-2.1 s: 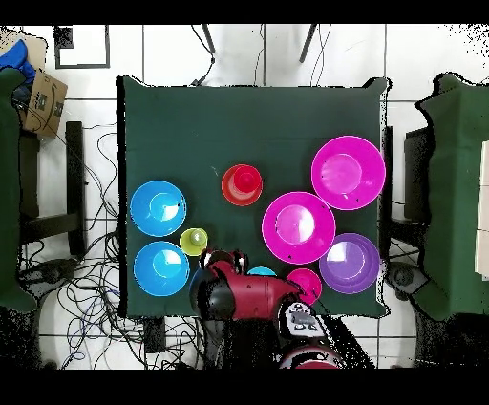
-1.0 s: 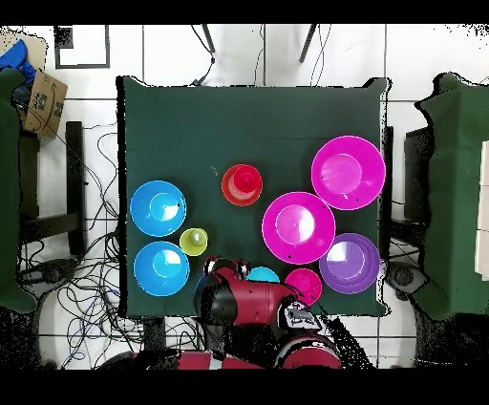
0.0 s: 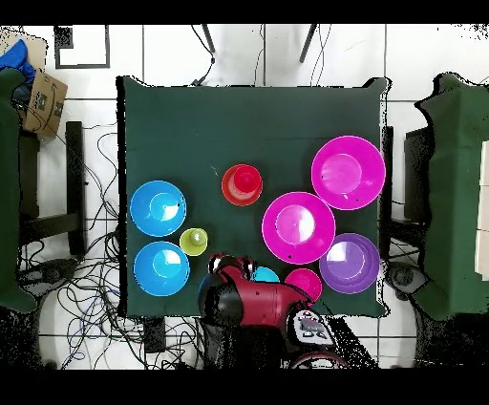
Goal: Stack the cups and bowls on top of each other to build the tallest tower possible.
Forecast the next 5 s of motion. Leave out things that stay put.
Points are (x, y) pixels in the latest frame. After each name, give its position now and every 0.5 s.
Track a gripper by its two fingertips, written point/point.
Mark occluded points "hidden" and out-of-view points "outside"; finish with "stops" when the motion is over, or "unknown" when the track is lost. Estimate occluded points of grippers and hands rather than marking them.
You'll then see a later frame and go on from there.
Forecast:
gripper: (228, 252)/(242, 255) (228, 253)/(243, 256) (233, 257)/(248, 259) (238, 261)/(252, 263) (243, 270)/(257, 272) (242, 274)/(256, 276) (240, 278)/(254, 280) (244, 278)/(248, 278) (245, 275)/(245, 275) (237, 263)/(237, 263) (222, 254)/(222, 254)

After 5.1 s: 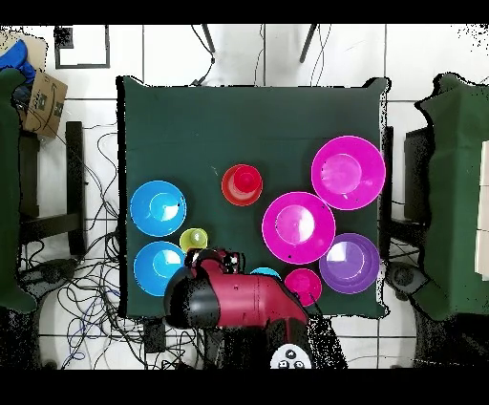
light blue cup: (264, 285) (264, 285) (264, 285) (264, 285) (264, 285) (264, 285) (264, 285) (264, 285) (265, 288) (268, 294) (269, 294)
gripper: (220, 248)/(220, 248) (230, 239)/(230, 239) (238, 251)/(238, 251) (235, 259)/(250, 261) (235, 260)/(250, 262) (235, 264)/(250, 266) (239, 277)/(253, 279) (241, 285)/(254, 287) (241, 289)/(255, 290) (250, 291)/(253, 291) (251, 290)/(253, 290)

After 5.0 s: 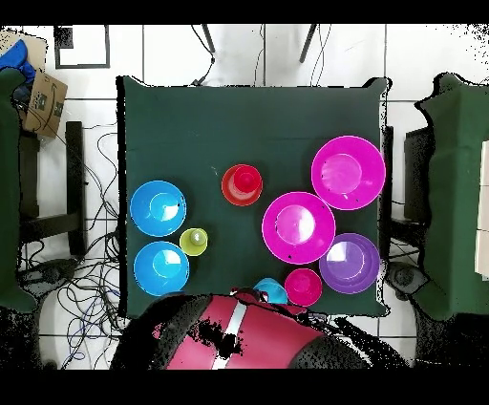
light blue cup: (270, 295) (264, 283) (249, 284) (233, 273) (227, 248) (227, 217) (222, 200) (222, 196) (231, 187) (240, 178) (242, 173)
gripper: (251, 290)/(253, 290) (247, 282)/(248, 282) (232, 280)/(232, 280) (219, 275)/(219, 275) (219, 243)/(219, 243) (222, 208)/(222, 208) (218, 194)/(218, 194) (218, 194)/(218, 194) (228, 183)/(228, 183) (236, 170)/(236, 170) (236, 166)/(236, 166)

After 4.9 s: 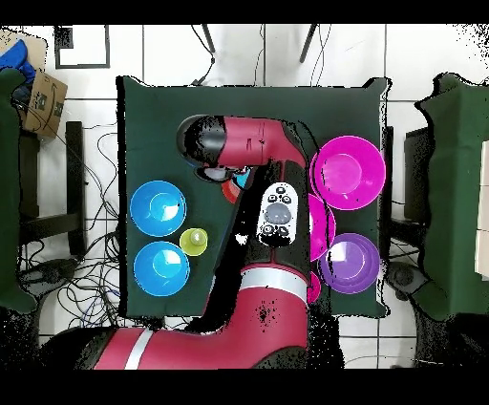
light blue cup: (242, 173) (242, 174) (242, 175) (242, 179) (242, 182) (242, 184) stops
gripper: (236, 165)/(236, 165) (236, 166)/(236, 166) (239, 167)/(239, 167) (240, 176)/(240, 176) (240, 178)/(240, 178) (239, 182)/(239, 182) stops

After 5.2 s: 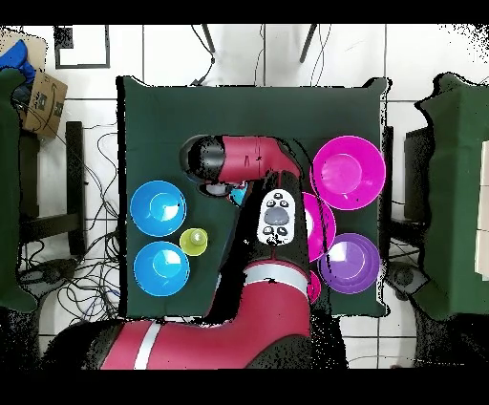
light blue cup: (243, 187) (249, 186) (254, 183) (256, 181) (254, 180) (245, 179) (235, 184) hidden hidden hidden hidden
gripper: (235, 180)/(235, 180) (237, 174)/(237, 174) (241, 171)/(241, 171) (244, 170)/(244, 170) (242, 170)/(242, 170) (235, 171)/(235, 171) (229, 178)/(229, 178) (231, 186)/(231, 186) (229, 188)/(229, 188) (225, 189)/(225, 189) (223, 193)/(223, 193)

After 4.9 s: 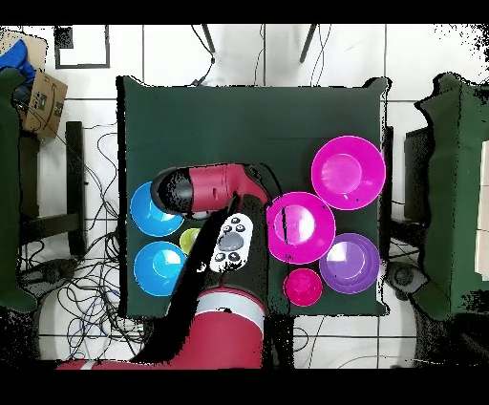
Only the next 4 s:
gripper: (224, 191)/(224, 191) (225, 198)/(225, 198) (224, 199)/(224, 199) (225, 201)/(225, 201) (224, 189)/(224, 189) (220, 185)/(220, 185) (217, 178)/(217, 178) (217, 172)/(217, 172) (219, 180)/(219, 180)

